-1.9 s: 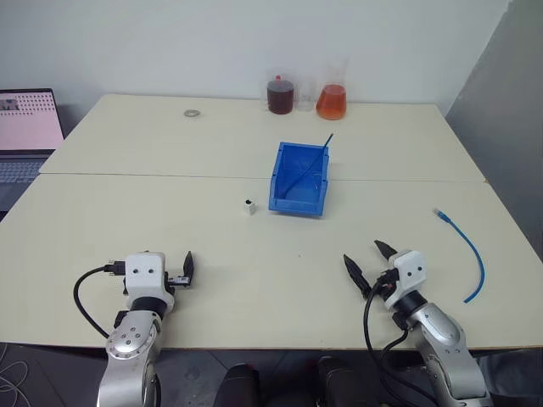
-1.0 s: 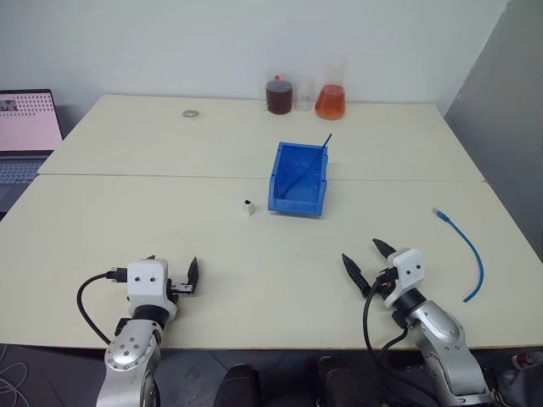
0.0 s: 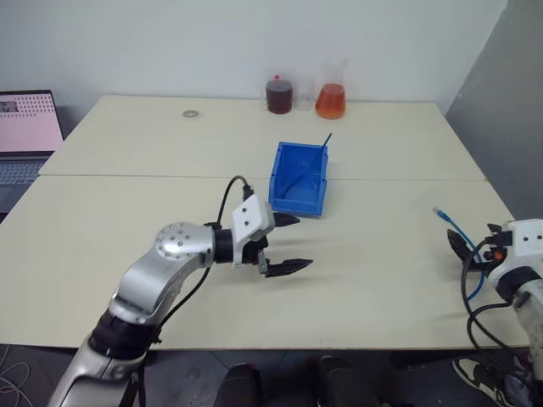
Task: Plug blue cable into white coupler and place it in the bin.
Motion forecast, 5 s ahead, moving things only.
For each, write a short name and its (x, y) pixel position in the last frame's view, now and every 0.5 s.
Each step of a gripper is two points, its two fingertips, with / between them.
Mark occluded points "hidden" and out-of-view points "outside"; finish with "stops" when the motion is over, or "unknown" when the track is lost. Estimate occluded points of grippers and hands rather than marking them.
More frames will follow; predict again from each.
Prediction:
blue ethernet cable: (472, 248) (472, 248) (471, 250) (444, 267) (349, 265) (310, 263) (310, 263) (310, 263) (311, 263) stops
left gripper: (300, 220)/(313, 261) (317, 221)/(324, 263) (327, 221)/(331, 264) (298, 232)/(304, 271) (235, 251)/(248, 284) (219, 256)/(233, 288) (231, 251)/(246, 282) (239, 256)/(251, 277) (246, 265)/(250, 273) (253, 266)/(255, 268) (249, 260)/(250, 263)
right gripper: (448, 229)/(487, 224) (456, 247)/(473, 244) (466, 261)/(469, 257) (443, 269)/(445, 266) (350, 266)/(351, 262) (311, 268)/(316, 254) (310, 276)/(319, 248) (312, 279)/(321, 245) (311, 277)/(321, 242) (313, 280)/(323, 244) (315, 285)/(325, 249)

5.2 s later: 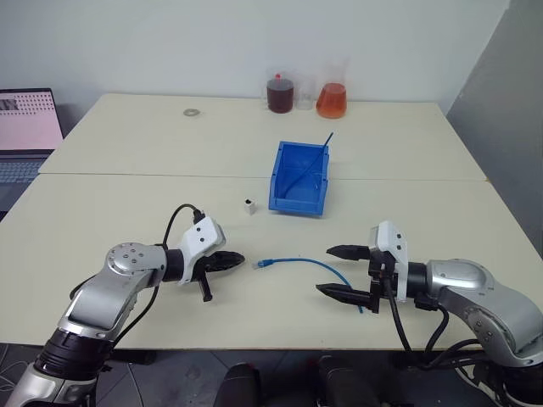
blue ethernet cable: (314, 264) (314, 264) (315, 263) (320, 261) (337, 242) (363, 213) (373, 207) (382, 200) (385, 196) stops
left gripper: (244, 257)/(245, 259) (251, 250)/(257, 265) (258, 250)/(266, 270) (265, 262)/(267, 269) (278, 254)/(280, 258) (294, 233)/(295, 237) (295, 232)/(297, 237) (297, 232)/(298, 237) (298, 233)/(298, 238) (294, 234)/(297, 243) (272, 230)/(286, 249)
right gripper: (316, 287)/(326, 251) (312, 291)/(323, 255) (311, 295)/(321, 259) (311, 287)/(321, 251) (307, 279)/(320, 245) (302, 276)/(314, 245) (298, 254)/(309, 234) (294, 232)/(304, 222) (295, 227)/(301, 222) (295, 227)/(301, 223) (300, 227)/(305, 223)

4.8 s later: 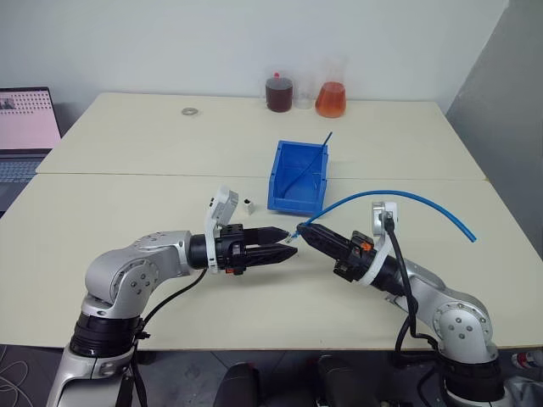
blue ethernet cable: (386, 194) (391, 192) (391, 192) (389, 194) (387, 196) (388, 198) (379, 215) (369, 227) (343, 237) (325, 249) (306, 261)
white coupler: (249, 207) (249, 207) (249, 207) (249, 207) (249, 207) (247, 205) (233, 229) (247, 258) (253, 273) stops
left gripper: (289, 233)/(298, 250) (247, 226)/(269, 248) (212, 204)/(239, 222) (233, 198)/(256, 217) (242, 200)/(259, 211) (245, 203)/(255, 209) (236, 225)/(245, 234) (254, 256)/(257, 268) (260, 270)/(261, 283) stops
right gripper: (296, 227)/(301, 223) (305, 226)/(311, 222) (308, 225)/(313, 220) (307, 228)/(312, 223) (306, 229)/(311, 225) (305, 230)/(311, 226) (303, 247)/(307, 242) (297, 253)/(301, 247) (280, 253)/(283, 247) (270, 257)/(272, 250) (259, 260)/(261, 254)

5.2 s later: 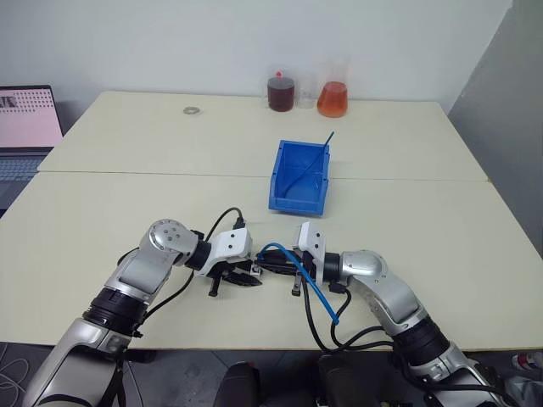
blue ethernet cable: (299, 265) (295, 272) (290, 277) (284, 284) (278, 290) (273, 295) (274, 295) (282, 278) (299, 225) (320, 142) (287, 144)
white coupler: (255, 270) (255, 271) (254, 271) (252, 272) (251, 274) (250, 276) (249, 277) (254, 272) (275, 239) (304, 191) (309, 192)
left gripper: (260, 270)/(262, 283) (260, 270)/(262, 283) (259, 270)/(261, 283) (258, 271)/(260, 285) (257, 273)/(259, 286) (256, 275)/(259, 288) (255, 274)/(258, 289) (248, 260)/(257, 286) (232, 231)/(244, 263) (240, 192)/(258, 221) (246, 191)/(262, 222)
right gripper: (255, 261)/(257, 255) (254, 262)/(255, 257) (251, 263)/(253, 257) (246, 265)/(248, 260) (241, 269)/(242, 263) (236, 272)/(237, 267) (236, 272)/(238, 267) (249, 262)/(251, 255) (275, 221)/(278, 216) (303, 163)/(305, 159) (318, 140)/(325, 136)

